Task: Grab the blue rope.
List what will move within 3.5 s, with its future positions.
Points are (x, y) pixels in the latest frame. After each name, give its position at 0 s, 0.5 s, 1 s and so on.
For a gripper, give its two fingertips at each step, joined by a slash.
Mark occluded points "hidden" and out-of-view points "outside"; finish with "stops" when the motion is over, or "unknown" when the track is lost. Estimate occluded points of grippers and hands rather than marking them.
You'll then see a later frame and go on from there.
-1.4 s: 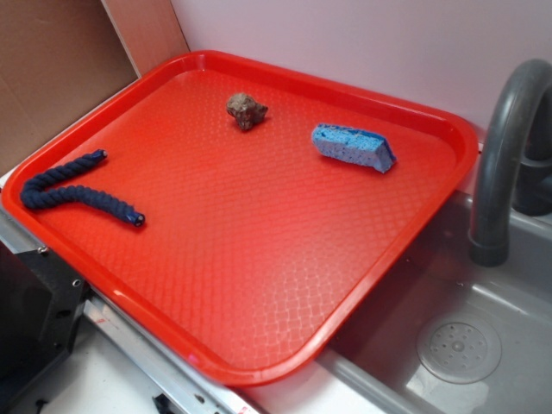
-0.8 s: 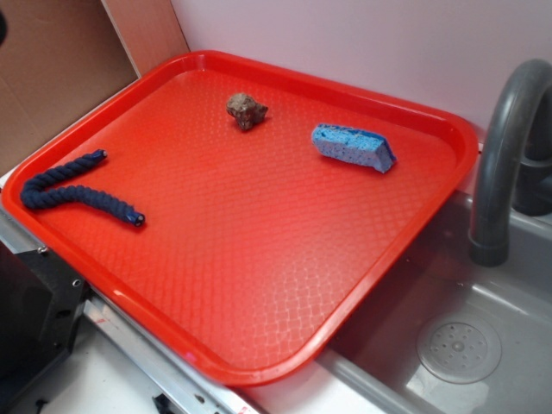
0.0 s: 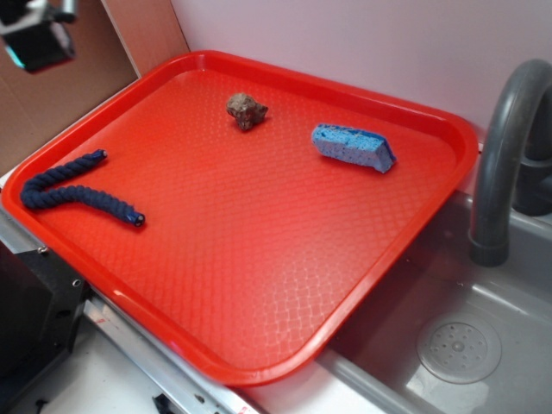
dark blue rope: (76, 189) (76, 189) (76, 189) (75, 188) (83, 179) (98, 175) (124, 142) (154, 102)
robot's right gripper: outside/(51, 60) (60, 150)/(133, 132) (69, 198)/(136, 184) (85, 203)/(145, 188) (103, 193)/(138, 185) (111, 189)/(134, 190) (142, 139)/(161, 148) (149, 67)/(165, 77)

